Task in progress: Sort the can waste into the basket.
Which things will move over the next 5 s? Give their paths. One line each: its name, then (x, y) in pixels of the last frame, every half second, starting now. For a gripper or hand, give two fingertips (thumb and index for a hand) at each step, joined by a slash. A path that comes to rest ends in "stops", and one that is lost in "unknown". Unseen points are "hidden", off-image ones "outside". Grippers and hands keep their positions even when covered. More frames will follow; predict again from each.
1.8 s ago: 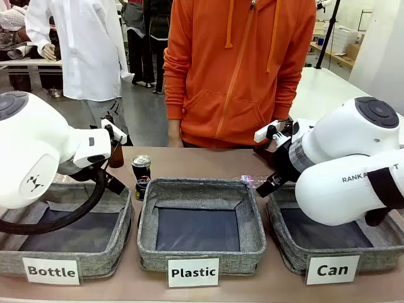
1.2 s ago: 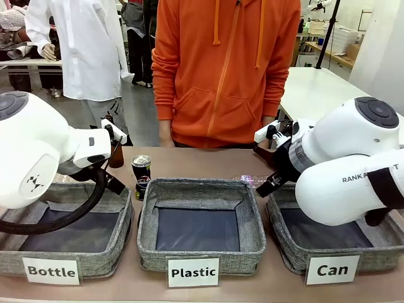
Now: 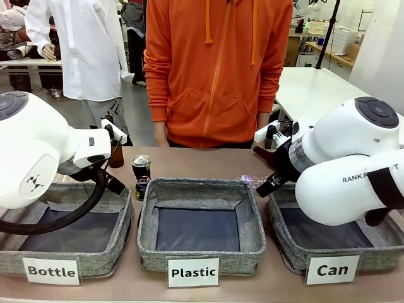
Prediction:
large clear plastic bottle: (62, 165) (62, 165) (62, 165) (62, 165) (62, 165) (62, 165) (59, 146) (109, 113) (169, 112) (187, 145) (192, 182)
hand on the left: (169, 151)/(164, 158) (167, 151)/(163, 158) (164, 151)/(160, 158) (138, 145)/(132, 150) (111, 140)/(104, 141) (81, 146)/(52, 146) (80, 140)/(43, 138) (115, 107)/(92, 126) (162, 101)/(159, 134) (192, 124)/(178, 153) (197, 132)/(180, 153)
hand on the right: (255, 148)/(258, 157) (252, 149)/(256, 157) (252, 149)/(256, 157) (252, 149)/(256, 157) (252, 149)/(256, 157) (251, 149)/(255, 157) (250, 149)/(254, 157) (250, 149)/(253, 158) stops
robot's left gripper: (120, 192)/(98, 178) (119, 187)/(95, 177) (45, 126)/(39, 135) outside outside outside stops
robot's right gripper: (278, 177)/(257, 192) (284, 176)/(260, 187) (353, 149)/(344, 134) outside outside outside outside (377, 154)/(359, 159) (376, 155)/(358, 161) (358, 153)/(345, 164) (349, 156)/(337, 165)

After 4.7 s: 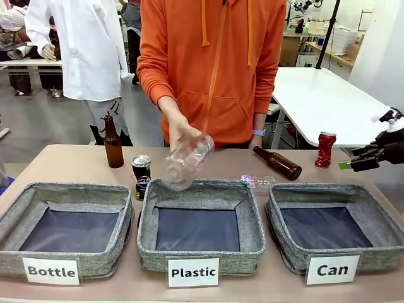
large clear plastic bottle: (188, 162) (194, 196) (201, 231) (202, 238) stops
small plastic bottle with blue cap: (251, 184) (251, 184) (251, 184) (251, 184) (251, 184) (251, 184) (251, 184) (251, 184) (251, 184) (251, 184) (238, 170)
crushed red can: (325, 150) (325, 150) (325, 150) (325, 150) (325, 150) (323, 150) (323, 149) (333, 142) (362, 150) (378, 192) (378, 206)
hand on the left: (200, 134)/(176, 160) (194, 130)/(182, 148) (189, 126)/(188, 136) (158, 146)/(154, 153) (145, 151)/(141, 158) (143, 153)/(139, 160) (146, 151)/(142, 158) (153, 150)/(149, 157) (163, 148)/(158, 156) (165, 148)/(161, 156) (166, 148)/(162, 156)
hand on the right: (249, 150)/(252, 158) (246, 150)/(250, 158) (243, 150)/(247, 158) (235, 150)/(240, 158) (233, 150)/(237, 158) (234, 151)/(238, 158) (234, 148)/(238, 156) (233, 145)/(236, 153) (228, 138)/(228, 147) (231, 166)/(239, 173) (226, 162)/(236, 177)
robot's right gripper: (352, 155)/(339, 165) (346, 156)/(335, 164) (335, 155)/(324, 162) (327, 152)/(317, 159) (320, 146)/(314, 149) (317, 148)/(314, 149) (317, 148)/(314, 150) (323, 136)/(321, 138) (358, 153)/(365, 157) (377, 211)/(384, 220) (368, 210)/(373, 218)

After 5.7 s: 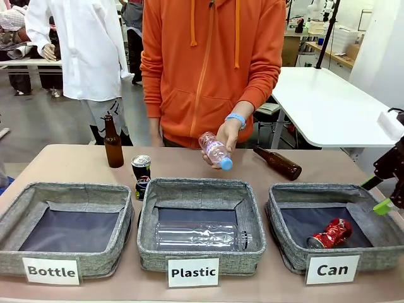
small plastic bottle with blue cap: (215, 150) (216, 169) (211, 201) (204, 215) (203, 214) stops
hand on the left: (163, 148)/(160, 156) (162, 148)/(158, 156) (160, 148)/(156, 156) (157, 149)/(153, 157) (151, 150)/(147, 158) (146, 151)/(141, 159) (145, 152)/(140, 159) (149, 151)/(145, 159) (162, 148)/(156, 156) (151, 144)/(135, 148) (129, 141)/(102, 140)
hand on the right: (230, 151)/(206, 157) (239, 159)/(226, 170) (245, 162)/(234, 182) (231, 152)/(221, 162) (229, 150)/(226, 157) (230, 149)/(235, 157) (230, 149)/(234, 157) (232, 150)/(237, 158) (237, 151)/(241, 159) stops
robot's left gripper: outside outside outside outside outside outside outside (66, 137)/(45, 136) (78, 144)/(61, 142) (103, 164)/(98, 158) outside
robot's right gripper: (364, 190)/(373, 210) (362, 184)/(374, 210) (354, 152)/(364, 154) (361, 135)/(375, 117) (361, 134)/(375, 119) stops

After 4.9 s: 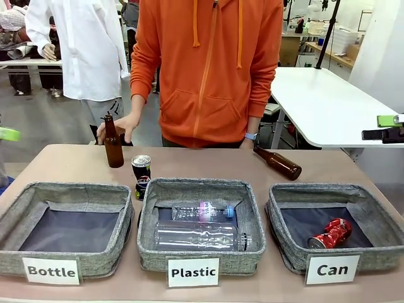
brown glass bottle: (113, 144) (123, 139) (137, 123) (113, 149) (89, 206) (95, 223) stops
hand on the left: (128, 141)/(100, 140) (134, 140)/(110, 140) (127, 117)/(131, 134) (120, 137)/(103, 158) (112, 189)/(72, 206) (118, 194)/(88, 210) (146, 145)/(136, 150) (151, 149)/(146, 155) (146, 152)/(142, 158) (143, 153)/(139, 160) (143, 153)/(139, 160)
hand on the right: (240, 151)/(244, 159) (239, 150)/(243, 158) (238, 150)/(242, 158) (238, 150)/(242, 158) (239, 148)/(243, 156) (239, 147)/(243, 156) (235, 149)/(239, 157) (231, 151)/(235, 158) stops
robot's left gripper: (20, 138)/(22, 135) outside outside outside outside outside outside (87, 147)/(83, 138) (106, 155)/(100, 141) (107, 156)/(102, 143) (114, 176)/(117, 161)

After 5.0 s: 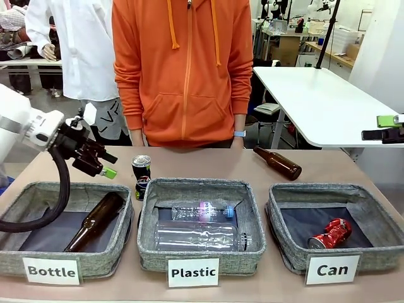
black Pepsi can: (142, 177) (142, 177) (142, 177) (142, 178) (142, 178) (143, 178) (123, 145) (49, 139) hidden hidden hidden
brown glass bottle: (95, 222) (95, 222) (96, 222) (99, 222) (103, 223) (106, 223) stops
brown glass bottle: (280, 163) (280, 163) (280, 163) (271, 156) (257, 145) (242, 133) (222, 120) (171, 148) (81, 199) (74, 232) (73, 232)
hand on the left: (143, 153)/(139, 160) (147, 153)/(143, 160) (155, 152)/(150, 159) (162, 150)/(157, 157) (168, 148)/(163, 155) (174, 146)/(168, 153) (209, 110)/(208, 135) (179, 141)/(156, 157) (95, 196)/(62, 207) (92, 212)/(66, 228) (131, 153)/(119, 157)
hand on the right: (230, 151)/(235, 158) (234, 149)/(238, 157) (261, 140)/(270, 149) (272, 133)/(279, 144) (260, 129)/(263, 143) (249, 125)/(247, 143) (229, 116)/(224, 131) (230, 128)/(226, 140) (246, 146)/(251, 148) (247, 148)/(252, 152) (239, 150)/(244, 157)
robot's left gripper: (114, 176)/(117, 161) (127, 177)/(130, 162) (135, 184)/(141, 168) (144, 189)/(149, 172) (148, 188)/(151, 176) (149, 186)/(151, 178) (131, 152)/(132, 145) (22, 160)/(33, 152) outside/(0, 157) outside outside

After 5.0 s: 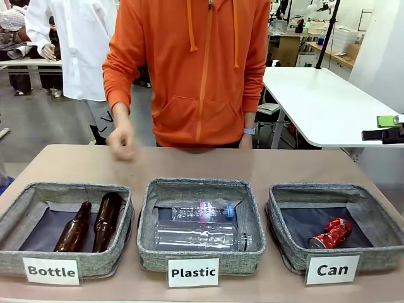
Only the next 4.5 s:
black Pepsi can: hidden (69, 155) (197, 172) (281, 190) (318, 206) (327, 208) (333, 206) (334, 209) (335, 214) (330, 208)
hand on the left: (131, 153)/(119, 157) (150, 147)/(146, 152) outside outside outside outside outside outside outside (177, 151)/(172, 158)
hand on the right: (239, 150)/(244, 157) (230, 151)/(234, 158) (227, 151)/(232, 158) (230, 151)/(234, 158) outside outside outside outside outside (256, 151)/(260, 159)
robot's left gripper: outside (87, 170)/(96, 163) (210, 189)/(211, 179) (305, 195)/(301, 181) (321, 224)/(321, 208) (328, 224)/(329, 208) (329, 226)/(331, 202) (331, 223)/(332, 195) (329, 216)/(321, 185) (289, 141)/(270, 130)
robot's right gripper: (361, 136)/(376, 121) (361, 136)/(375, 121) outside outside stops

